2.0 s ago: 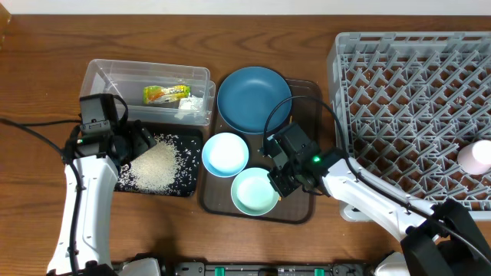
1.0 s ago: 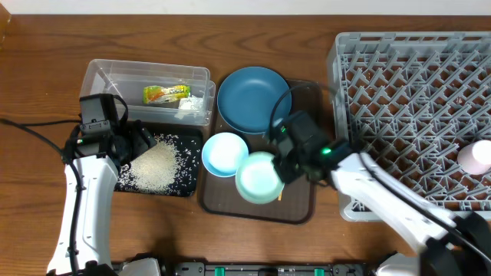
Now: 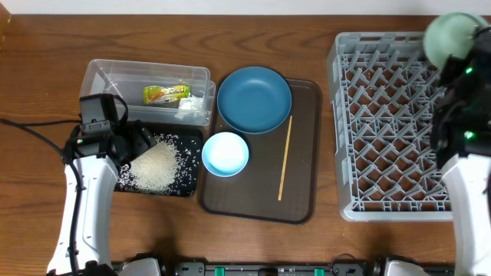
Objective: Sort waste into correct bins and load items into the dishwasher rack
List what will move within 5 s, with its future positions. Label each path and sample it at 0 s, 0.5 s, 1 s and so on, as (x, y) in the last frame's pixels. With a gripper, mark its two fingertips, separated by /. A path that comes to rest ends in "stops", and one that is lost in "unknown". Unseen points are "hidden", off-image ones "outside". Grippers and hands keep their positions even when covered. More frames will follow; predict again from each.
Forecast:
light green bowl: (454, 41) hidden hidden hidden hidden hidden (480, 94) stops
robot's right gripper: outside outside outside outside outside outside (386, 48)/(413, 48) (267, 120)/(285, 114) (242, 151)/(257, 147) (245, 150)/(253, 147) (246, 150)/(246, 150)

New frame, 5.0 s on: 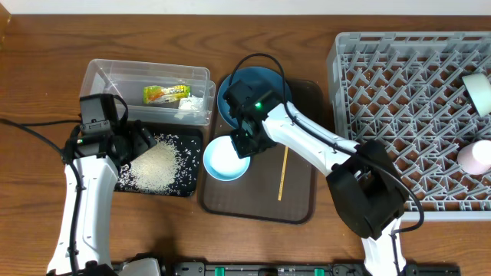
light blue bowl: (226, 158) (244, 135) hidden hidden hidden (465, 62) (444, 65) (421, 75) (415, 77) hidden (415, 77)
robot's right gripper: (246, 150)/(246, 150) (258, 139)/(258, 139) (361, 60)/(361, 60) (487, 24)/(487, 24) outside (470, 57)/(470, 57) (450, 65)/(450, 65) (418, 82)/(424, 81) (400, 53)/(425, 53) (301, 73)/(319, 71) (286, 103)/(289, 103)

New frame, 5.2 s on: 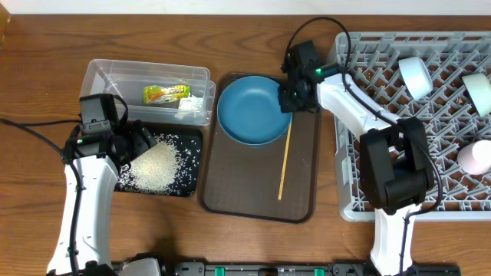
dark blue plate: (254, 110) (328, 36) (358, 53) (388, 70) (405, 81) (399, 85) (394, 90) (390, 97) (386, 108) (385, 111) (381, 99)
robot's right gripper: (288, 103)/(288, 103) (375, 28)/(375, 28) (441, 35)/(441, 35) (429, 49)/(429, 49) (428, 48)/(428, 48) (422, 53)/(422, 53) (413, 67)/(413, 67) (400, 73)/(401, 73) (391, 94)/(393, 93) (369, 109)/(386, 102) (354, 85)/(375, 78)

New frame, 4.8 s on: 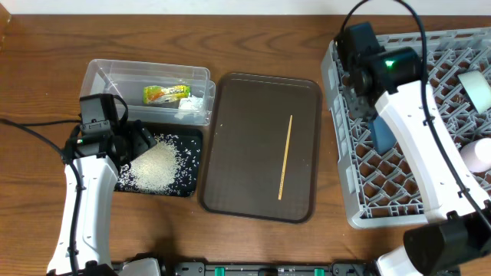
light green bowl: (476, 91) (467, 92) (451, 94) hidden hidden (448, 97) hidden hidden hidden hidden hidden
dark blue plate: (385, 112) (366, 92) (344, 87) (364, 60) (414, 25) (448, 29) (444, 56) (437, 63) (427, 71) (412, 76) (394, 79)
grey dishwasher rack: (423, 126) (415, 127) (400, 130) stops
pink cup: (479, 155) (479, 155) hidden hidden (450, 159) (450, 159) (450, 159) (450, 159) (450, 159) hidden hidden
brown serving tray: (261, 149) (257, 150) (250, 151) stops
clear plastic bin: (147, 92) (140, 92) (125, 93) stops
black tray with rice: (150, 159) (146, 159) (140, 159) stops
yellow snack wrapper: (166, 94) (160, 94) (145, 94) stops
crumpled white tissue: (189, 107) (182, 107) (167, 108) stops
robot's right gripper: (366, 101)/(382, 95) (368, 77)/(378, 73) (382, 74)/(382, 74) (418, 51)/(418, 51) outside outside (482, 25)/(482, 25) (467, 42)/(467, 42) (455, 64)/(460, 63) (433, 53)/(456, 50) (362, 51)/(377, 49)

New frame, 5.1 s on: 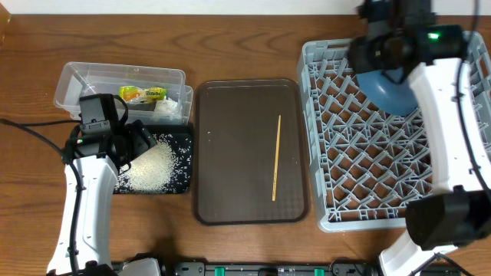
dark blue plate: (390, 80) (392, 80) (394, 80) (395, 80) (395, 80) (397, 79) (399, 79) stops
robot's right gripper: (340, 59)/(354, 56) (295, 85)/(295, 85) (308, 95)/(308, 95) (330, 89)/(330, 89) (304, 98)/(304, 98) (304, 110)/(304, 110) (311, 102)/(311, 102) (295, 108)/(302, 105) (267, 146)/(277, 143) (276, 160)/(279, 160) (278, 159)/(278, 159)

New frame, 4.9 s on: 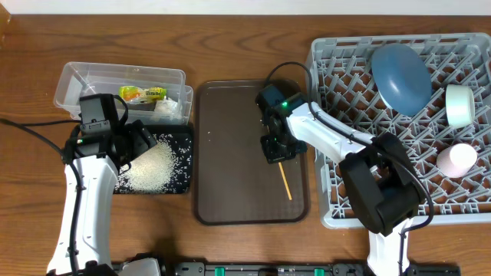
wooden chopstick: (278, 159) (280, 137) (337, 107) (336, 130) (332, 137) stops
robot's left gripper: (115, 157)/(145, 138) (115, 157)/(145, 138) (115, 157)/(145, 138) (115, 157)/(145, 138) (115, 157)/(145, 138) (115, 157)/(145, 138) (114, 158)/(145, 137) (132, 144)/(166, 128) (139, 165)/(175, 152) (129, 167)/(168, 157) (127, 166)/(167, 157)
robot's right gripper: (278, 159)/(278, 159) (282, 133)/(282, 133) (336, 109)/(336, 109) (335, 131)/(336, 131) (333, 130)/(337, 130) (328, 106)/(347, 105) (347, 80)/(382, 80) (362, 81)/(401, 84) (365, 103)/(402, 109) (371, 120)/(414, 122) (367, 148)/(409, 151)

